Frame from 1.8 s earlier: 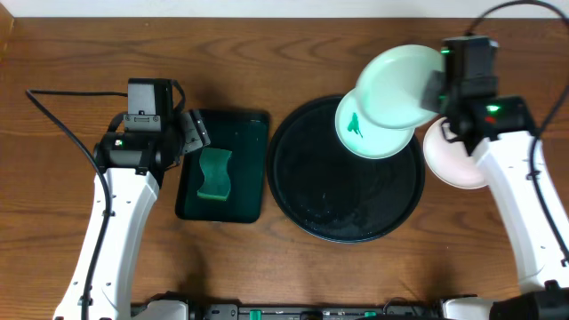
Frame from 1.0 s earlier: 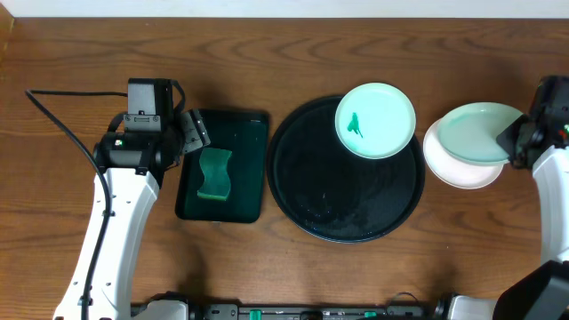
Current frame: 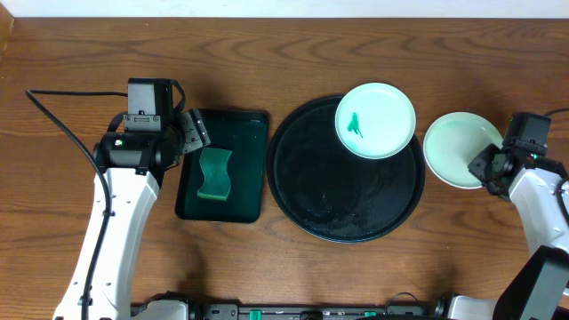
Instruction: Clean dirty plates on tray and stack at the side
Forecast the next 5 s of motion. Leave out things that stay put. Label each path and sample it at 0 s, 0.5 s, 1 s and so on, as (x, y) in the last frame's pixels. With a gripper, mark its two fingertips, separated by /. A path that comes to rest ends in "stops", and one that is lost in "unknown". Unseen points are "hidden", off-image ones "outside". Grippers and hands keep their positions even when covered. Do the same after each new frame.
robot's right gripper: (486, 167)/(499, 179) (375, 154)/(390, 153) (297, 204)/(309, 193) (278, 219)/(287, 209) (284, 212)/(284, 212) (284, 212)/(284, 212) (283, 212)/(283, 212) (282, 212)/(282, 212) (278, 213)/(278, 213) (278, 213)/(278, 213) (268, 214)/(274, 208)

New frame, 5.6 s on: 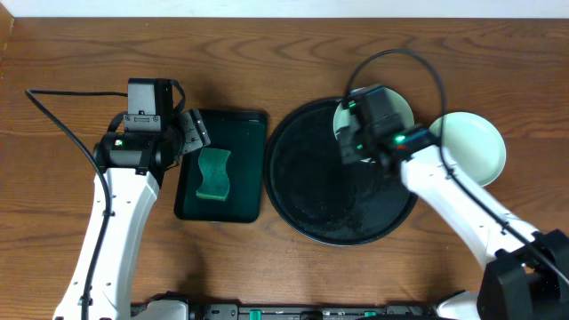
mint plate with green stain: (373, 124) (373, 124) (373, 124) (373, 124) (373, 124) (373, 124) (372, 126) (365, 136) (352, 159) (348, 165) (348, 165)
robot's right gripper: (343, 138)/(353, 136) (391, 129)/(412, 130) (395, 130)/(417, 131) (405, 126)/(426, 127) (423, 111)/(434, 112) (411, 112)/(423, 113) (413, 121)/(413, 121) (406, 136)/(406, 136) (392, 162)/(392, 162) (380, 176)/(380, 176) (385, 171)/(385, 171)

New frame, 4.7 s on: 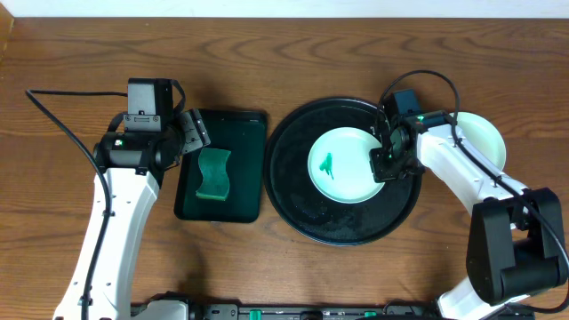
mint plate with green stain: (348, 165) (348, 165) (348, 165) (354, 166) (360, 166) (361, 166) (361, 166) (361, 166) (354, 168) (347, 171) (344, 172)
robot's right gripper: (384, 174)/(384, 174) (385, 171)/(385, 171) (384, 173)/(384, 173) (378, 169)/(390, 167) (386, 164)/(398, 164) (386, 159)/(399, 158) (398, 163)/(404, 163) (399, 165)/(406, 166) (397, 170)/(397, 170) (384, 171)/(384, 171) (380, 166)/(388, 168)

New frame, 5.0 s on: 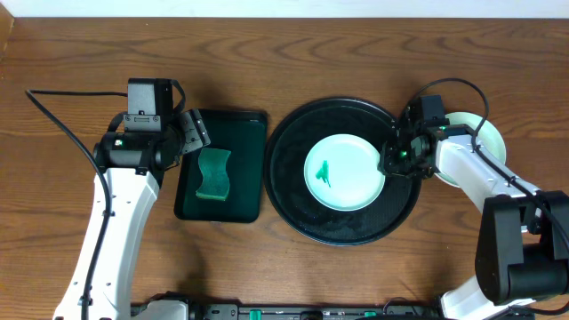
robot's left gripper: (162, 137)/(197, 125) (162, 137)/(198, 125) (162, 137)/(197, 125) (162, 137)/(197, 125) (162, 137)/(197, 125) (162, 137)/(197, 125) (162, 133)/(197, 120) (170, 163)/(199, 153) (197, 173)/(217, 169) (202, 176)/(220, 173) (204, 177)/(221, 173)

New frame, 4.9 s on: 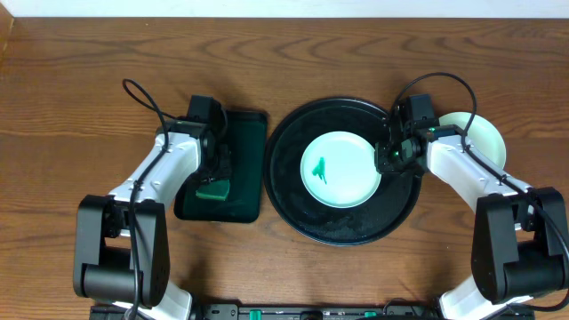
green sponge: (213, 174) (213, 174) (212, 173) (208, 158) (196, 147) (199, 150) (201, 154) (202, 157) (203, 158) (203, 157) (204, 166)
robot's left gripper: (203, 176)/(221, 172) (211, 177)/(217, 176) (211, 172)/(213, 172) (205, 156)/(207, 156) (197, 148)/(199, 148) (198, 150)/(201, 149) (199, 154)/(202, 154) (201, 157)/(203, 156) (201, 158)/(203, 158) (201, 157)/(203, 157) (202, 167)/(204, 166)

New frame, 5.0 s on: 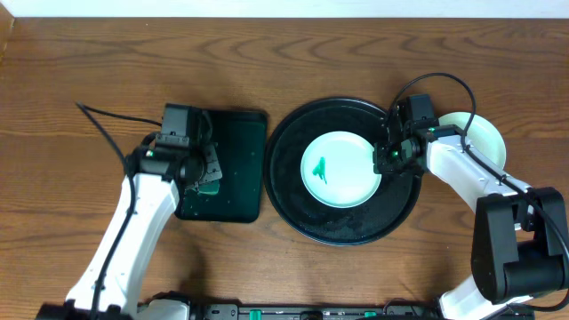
mint plate with green stain: (340, 170) (340, 170) (336, 170) (327, 172) (321, 174) stops
green sponge: (204, 166) (204, 160) (212, 156) (233, 154) (269, 157) (290, 161) (297, 165) (301, 169) (302, 169) (304, 169) (317, 164)
robot's left gripper: (202, 167)/(204, 166) (201, 153)/(203, 152) (211, 152)/(213, 152) (223, 149)/(225, 148) (273, 146)/(275, 145) (288, 160)/(290, 159) (297, 163)/(300, 163) (298, 167)/(300, 166) (301, 168)/(303, 168) (309, 168)/(311, 168) (319, 160)/(321, 160)
robot's right gripper: (380, 163)/(380, 163) (380, 163)/(380, 163) (375, 164)/(375, 164) (364, 167)/(366, 167) (359, 169)/(359, 169) stops

